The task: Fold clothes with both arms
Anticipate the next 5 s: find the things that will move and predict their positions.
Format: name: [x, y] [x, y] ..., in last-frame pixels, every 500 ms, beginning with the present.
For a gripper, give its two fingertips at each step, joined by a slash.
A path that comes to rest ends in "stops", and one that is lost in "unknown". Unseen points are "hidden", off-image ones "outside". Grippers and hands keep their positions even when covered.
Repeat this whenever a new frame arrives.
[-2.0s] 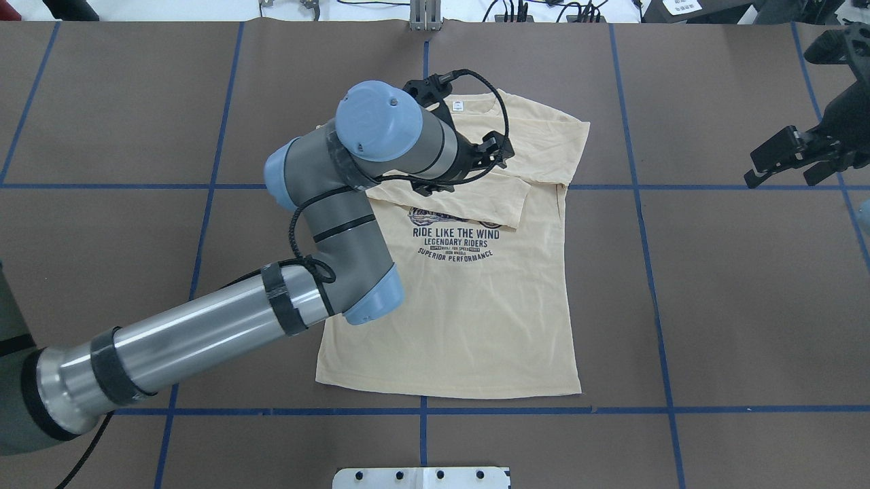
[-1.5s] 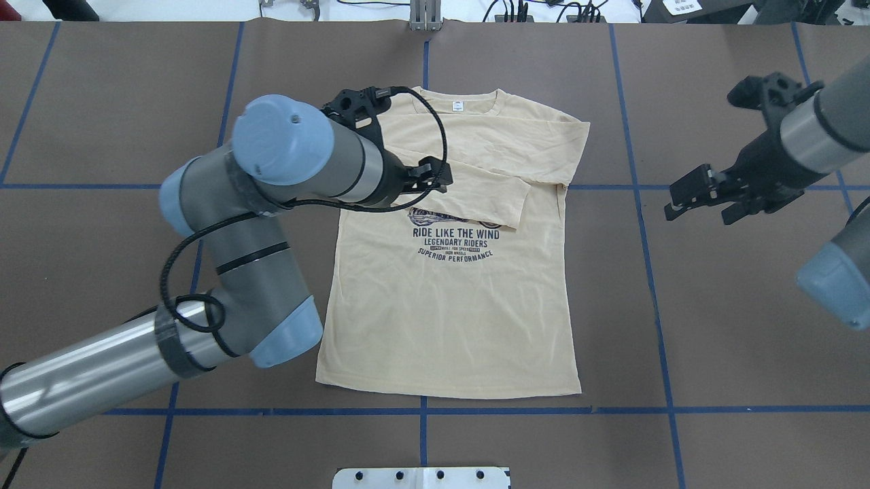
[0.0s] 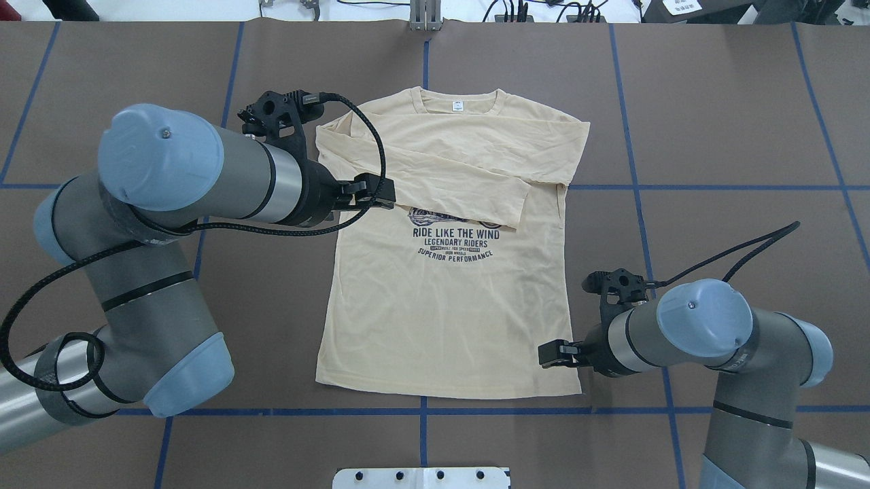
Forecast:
robot's left gripper: [335, 212]/[390, 201] [335, 212]/[390, 201] [335, 212]/[390, 202] [335, 212]/[390, 201] [335, 212]/[390, 201] [332, 213]/[387, 202] [315, 252]/[370, 241] [332, 324]/[386, 314] [334, 361]/[388, 352] [331, 390]/[385, 380] [318, 381]/[368, 371]
robot's right gripper: [545, 361]/[592, 364] [550, 371]/[589, 373] [553, 376]/[581, 378] [558, 380]/[578, 381] [565, 381]/[574, 381] [567, 380]/[567, 380] [564, 374]/[564, 374] [570, 352]/[570, 352] [573, 342]/[573, 342] stops

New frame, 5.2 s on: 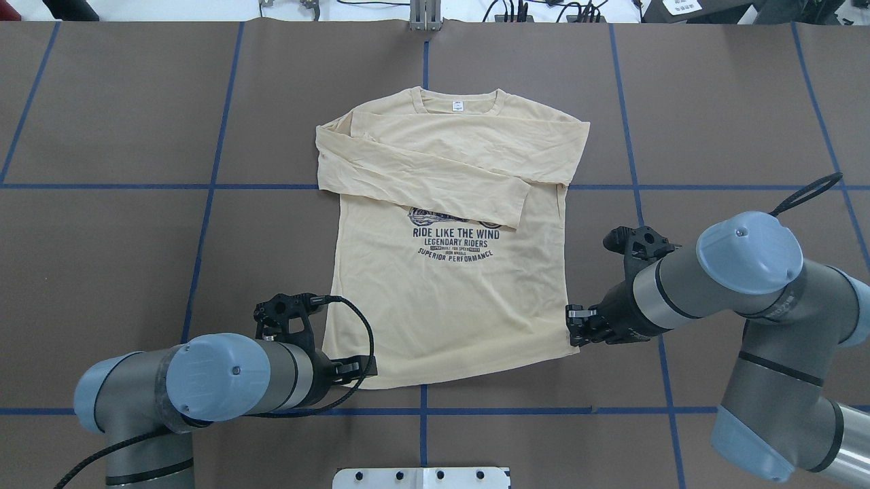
cream long-sleeve shirt: [450, 234] [450, 234] [450, 234] [450, 234] [451, 234] [451, 234] [451, 235] [455, 250] [458, 283] [456, 258] [456, 234]
robot's left gripper: [313, 377]/[362, 367] [305, 377]/[351, 368] [307, 380]/[347, 372] [312, 379]/[343, 373] [323, 376]/[336, 373] [331, 372]/[332, 372] [327, 371]/[328, 371] [304, 389]/[305, 389] [310, 439]/[310, 439] [304, 410]/[304, 410] [304, 298]/[305, 298]
robot's right gripper: [573, 340]/[574, 340] [574, 340]/[574, 340] [575, 340]/[575, 340] [576, 339]/[576, 339] [576, 339]/[577, 339] [577, 339]/[577, 339] [579, 346]/[579, 346] [604, 389]/[604, 389] [622, 417]/[622, 417] [613, 372]/[613, 372] [610, 268]/[610, 268]

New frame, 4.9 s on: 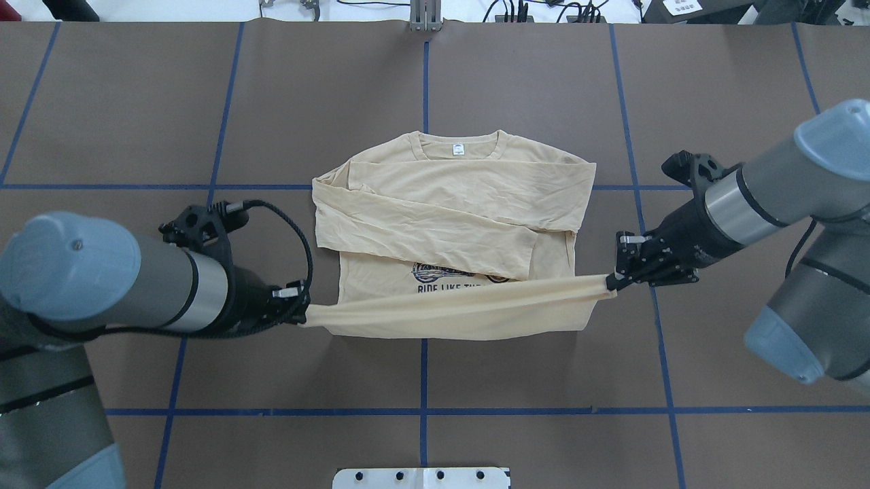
cream long-sleeve shirt: [455, 238] [457, 221] [453, 210] [453, 208] [454, 207] stops
robot's left gripper: [301, 325]/[301, 325] [304, 216]/[305, 215] [307, 153]/[308, 153] [314, 154]/[315, 154] [326, 150]/[327, 150] [347, 153]/[347, 153] [346, 159]/[346, 159] [340, 153]/[341, 153] [339, 147]/[339, 147] [336, 141]/[337, 141] [336, 138]/[336, 138]
robot's right gripper: [609, 290]/[609, 290] [613, 211]/[613, 211] [594, 172]/[594, 172] [590, 159]/[591, 159] [582, 149]/[583, 149] [569, 160]/[569, 160] [571, 164]/[571, 164] [584, 152]/[584, 152] [589, 147]/[589, 147] stops

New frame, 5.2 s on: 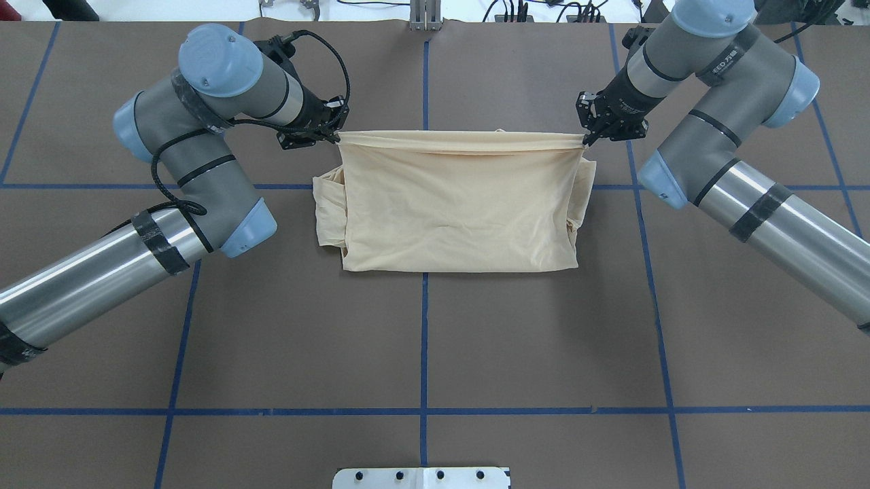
robot's left gripper: [335, 139]/[336, 139] [340, 139]/[341, 139] [341, 144]/[348, 140] [322, 152]/[360, 131] stops
robot's right gripper: [586, 141]/[586, 142] [582, 141]/[583, 141] [575, 139]/[575, 139] [566, 133]/[582, 140] [549, 148]/[591, 166] [547, 206]/[591, 223] [541, 250]/[585, 265] [543, 257]/[583, 270] [550, 260]/[577, 270] [563, 264]/[565, 265] [591, 265]/[592, 265]

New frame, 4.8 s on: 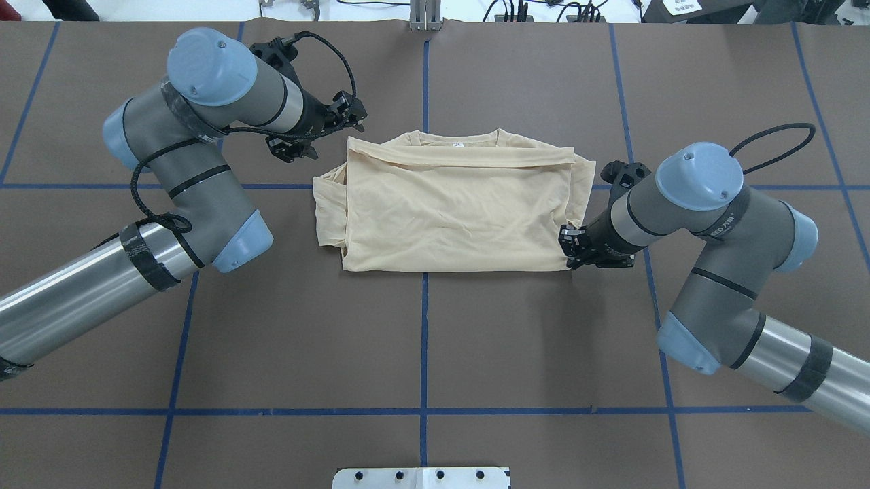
cream long-sleeve shirt: [455, 204] [474, 214] [526, 245] [535, 266] [544, 286] [553, 308] [558, 340] [564, 361] [570, 367] stops
robot's left gripper: [318, 154]/[360, 129] [321, 152]/[364, 127] [323, 157]/[367, 133] [316, 162]/[361, 137] [313, 164]/[357, 140] [308, 170]/[353, 146] [309, 173]/[354, 149] [310, 176]/[355, 152] [317, 183]/[361, 160] [353, 240]/[398, 213] [384, 310]/[426, 277]
robot's right gripper: [571, 263]/[572, 263] [615, 275]/[617, 276] [659, 298]/[660, 299] [673, 336]/[674, 337] [657, 383]/[659, 383] [645, 432]/[647, 433] outside outside [620, 485]/outside [592, 322]/[645, 342] [601, 233]/[651, 254]

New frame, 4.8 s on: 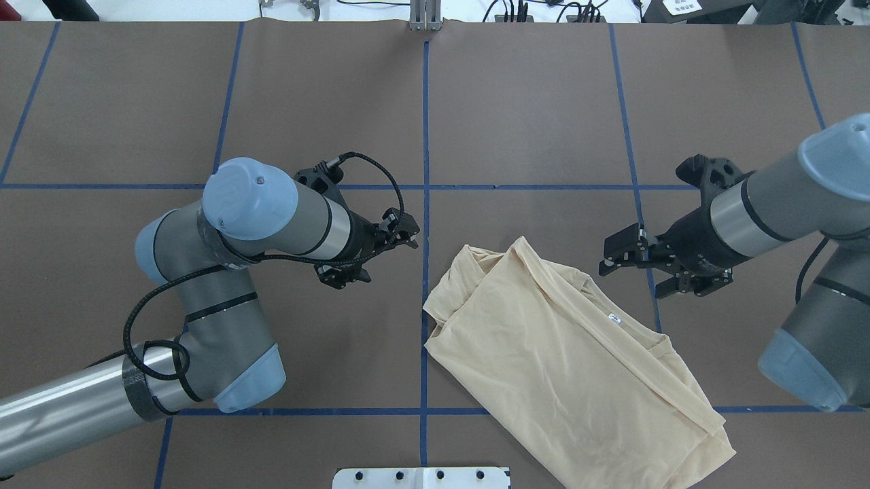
cream long-sleeve shirt: [571, 368] [571, 368] [571, 368] [571, 368] [571, 368] [571, 368] [571, 368] [572, 368] [573, 366] [560, 354] [531, 336]
robot's left gripper: [371, 276]/[414, 246] [395, 330]/[436, 297] [412, 344]/[453, 312] [416, 344]/[456, 314] [420, 355]/[458, 328] [431, 357]/[462, 335] [436, 355]/[461, 338] [440, 353]/[457, 341] [446, 336]/[447, 335] [440, 299]/[441, 298] [414, 261]/[414, 261]
robot's right gripper: [601, 269]/[653, 290] [594, 214]/[644, 236] [593, 207]/[643, 228] [593, 206]/[643, 227] [594, 204]/[644, 225] [596, 203]/[646, 225] stops

